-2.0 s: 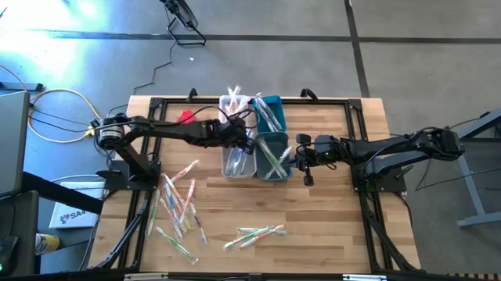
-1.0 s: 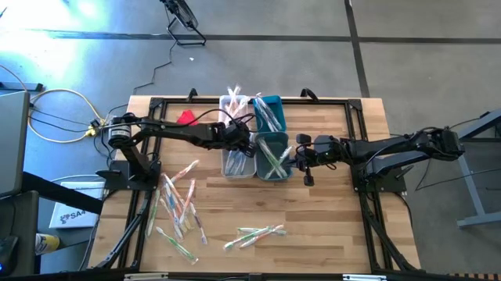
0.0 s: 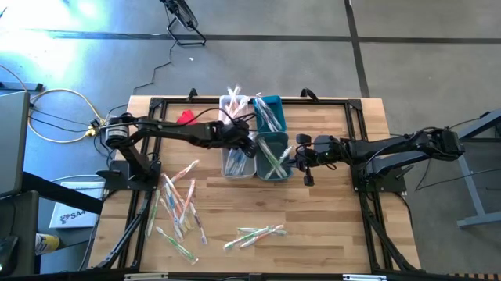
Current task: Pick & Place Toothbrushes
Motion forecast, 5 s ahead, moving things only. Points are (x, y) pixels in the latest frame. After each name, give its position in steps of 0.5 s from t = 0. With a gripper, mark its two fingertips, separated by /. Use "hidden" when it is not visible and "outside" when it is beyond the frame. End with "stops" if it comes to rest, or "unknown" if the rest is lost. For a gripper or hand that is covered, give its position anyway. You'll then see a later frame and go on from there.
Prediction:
robot's left gripper: (247, 139)/(252, 143) (236, 138)/(241, 143) (222, 152)/(227, 158) (212, 161)/(218, 166) (217, 167)/(222, 173) (220, 168)/(225, 174) (211, 170)/(216, 175) (190, 169)/(194, 175) (185, 168)/(189, 174) (189, 161)/(193, 166) (188, 165)/(192, 170)

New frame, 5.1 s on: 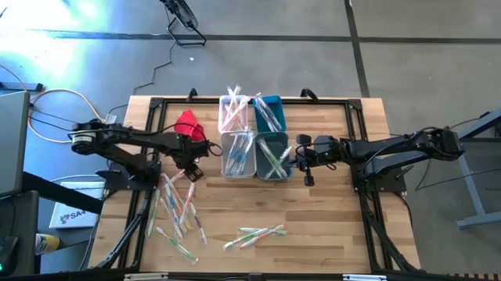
wrapped orange toothbrush: (182, 173) (182, 173) (184, 172) (188, 164) (191, 150) (198, 129) (205, 112) (212, 103) (221, 99) (229, 102) (232, 105)
wrapped orange toothbrush: (175, 191) (175, 191) (176, 190) (179, 183) (181, 175) (187, 172) stops
wrapped blue toothbrush: (171, 203) (171, 203) (172, 202) (174, 196) (174, 188) (176, 187) stops
robot's left gripper: (186, 167)/(190, 171) (188, 169)/(190, 171) (190, 170)/(190, 170) (198, 159)/(198, 159) (200, 140)/(200, 140) (205, 121)/(205, 121) (214, 109)/(214, 109) (219, 99)/(219, 99) (226, 93)/(226, 93) (229, 96)/(229, 96) (230, 100)/(230, 100)

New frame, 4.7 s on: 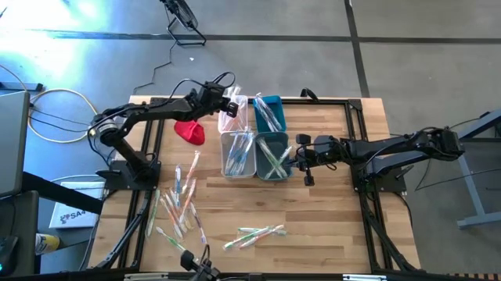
robot's left gripper: (229, 100)/(229, 100) (230, 99)/(231, 100) (228, 98)/(235, 101) (229, 99)/(236, 102) (229, 106)/(235, 111) (226, 110)/(233, 117) (211, 126)/(215, 135) (201, 134)/(204, 143) (202, 136)/(204, 143) (205, 144)/(207, 150) (208, 163)/(210, 166)

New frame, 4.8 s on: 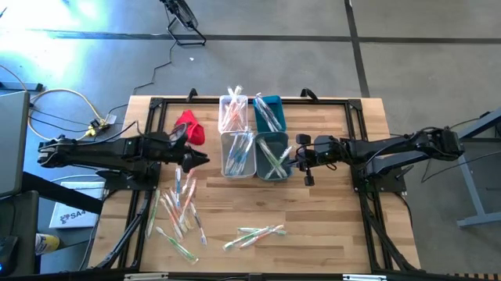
robot's left gripper: (207, 155)/(209, 159) (208, 172)/(211, 175) (211, 178)/(215, 183) (194, 176)/(201, 180) (194, 172)/(202, 177) (191, 169)/(199, 174) (189, 165)/(197, 170) (186, 172)/(194, 177) (185, 169)/(192, 173) (188, 170)/(190, 171) (195, 166)/(195, 166)

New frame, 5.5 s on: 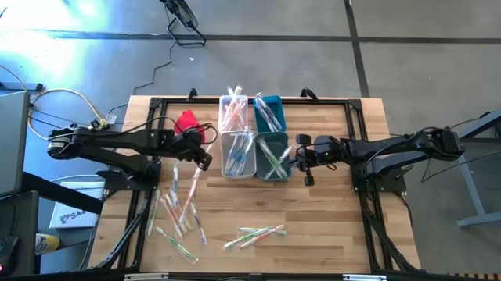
wrapped orange toothbrush: (203, 160) (223, 143) (228, 128) (230, 108) (232, 103) (233, 102) (230, 104) (226, 106) stops
robot's left gripper: (207, 154)/(207, 155) (226, 140)/(227, 140) (230, 129)/(230, 129) (231, 110)/(232, 110) (234, 100)/(235, 100) (233, 101)/(234, 102) (223, 104)/(224, 104) (223, 104)/(224, 105) (224, 106)/(230, 109) (228, 108)/(234, 111) (234, 110)/(237, 112)

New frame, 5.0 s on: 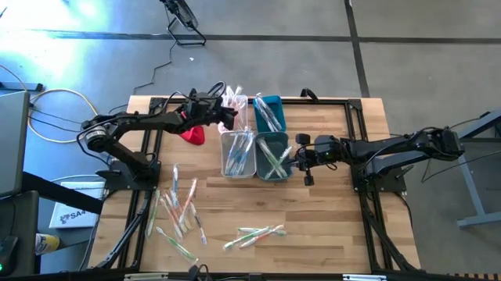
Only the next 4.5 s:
robot's left gripper: (234, 110)/(237, 112) (235, 113)/(238, 115) (241, 135)/(243, 138) (234, 147)/(236, 151) (232, 172)/(234, 177) (231, 179)/(232, 183) (231, 179)/(232, 183) (230, 180)/(232, 184) (234, 178)/(235, 182) (236, 175)/(237, 178)

